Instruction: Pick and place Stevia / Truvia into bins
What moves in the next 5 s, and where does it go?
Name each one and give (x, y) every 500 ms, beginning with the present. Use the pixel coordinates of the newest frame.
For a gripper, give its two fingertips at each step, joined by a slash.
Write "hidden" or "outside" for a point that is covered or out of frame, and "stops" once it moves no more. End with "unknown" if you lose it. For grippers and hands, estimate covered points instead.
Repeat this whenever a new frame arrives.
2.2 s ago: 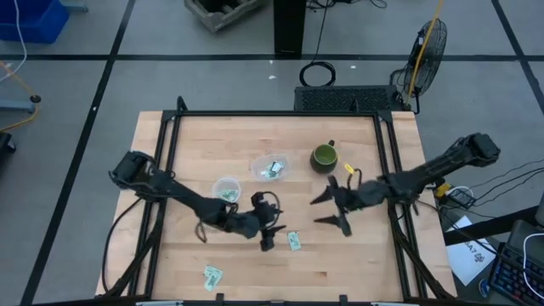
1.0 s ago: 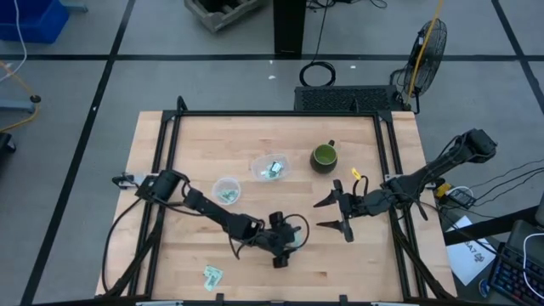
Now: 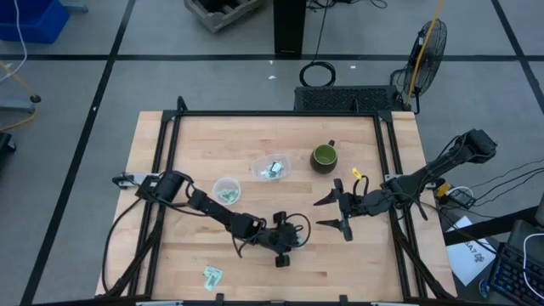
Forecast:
green sweetener packet: (297, 241) hidden hidden hidden hidden hidden hidden hidden (225, 229) stops
round clear plastic cup: (226, 190) (226, 190) (226, 190) (226, 190) (227, 193) (226, 229) stops
robot's left gripper: (296, 239)/(296, 244) (290, 233)/(290, 233) (244, 201)/(245, 202) (220, 186)/(223, 188) (226, 188)/(232, 194) (221, 231)/(228, 242) (226, 215)/(236, 230) (224, 213)/(232, 225) (219, 265)/(221, 280) (214, 283)/(218, 297) (216, 278)/(221, 292)

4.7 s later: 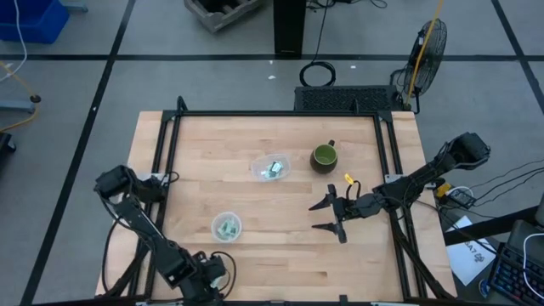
green sweetener packet: (212, 281) hidden hidden hidden hidden hidden hidden hidden hidden (270, 168) (271, 168)
robot's left gripper: (216, 281)/(220, 296) (215, 278)/(220, 292) (213, 260)/(218, 274) (216, 253)/(221, 267) (217, 257)/(220, 264) (218, 260)/(219, 262) (240, 237)/(240, 237) (269, 172)/(269, 173) (271, 150)/(271, 151) (273, 159)/(274, 160) (266, 164)/(271, 171)

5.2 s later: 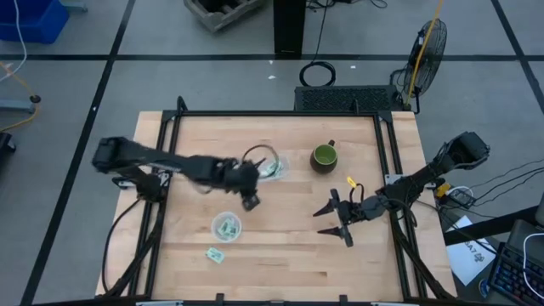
robot's left gripper: (254, 179)/(259, 188) (225, 226)/(232, 235) (206, 252)/(214, 259) (214, 252)/(222, 260) (210, 251)/(221, 263) (211, 252)/(218, 260) (215, 255)/(216, 257) (227, 237)/(228, 238) (229, 223)/(232, 228) (235, 211)/(242, 225) (246, 237)/(247, 249)
robot's right gripper: (316, 231)/(313, 216) (318, 231)/(314, 216) (318, 231)/(314, 216) (318, 231)/(314, 216) (318, 231)/(314, 216) (318, 231)/(314, 215) (318, 231)/(314, 215) (318, 231)/(314, 215) (318, 231)/(314, 216) (325, 232)/(319, 216) (339, 223)/(332, 206)

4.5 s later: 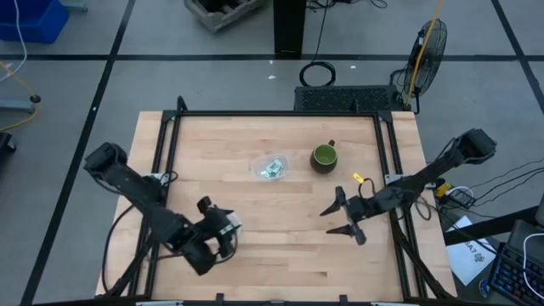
robot's left gripper: (235, 211)/(242, 225) (246, 237)/(247, 249) (247, 239)/(245, 248) (219, 222)/(216, 230) (212, 208)/(210, 215) (208, 198)/(206, 206) stops
robot's right gripper: (325, 232)/(319, 216) (339, 223)/(332, 206) (340, 222)/(333, 206) (342, 219)/(336, 202) (347, 202)/(341, 186) (341, 196)/(338, 182) stops

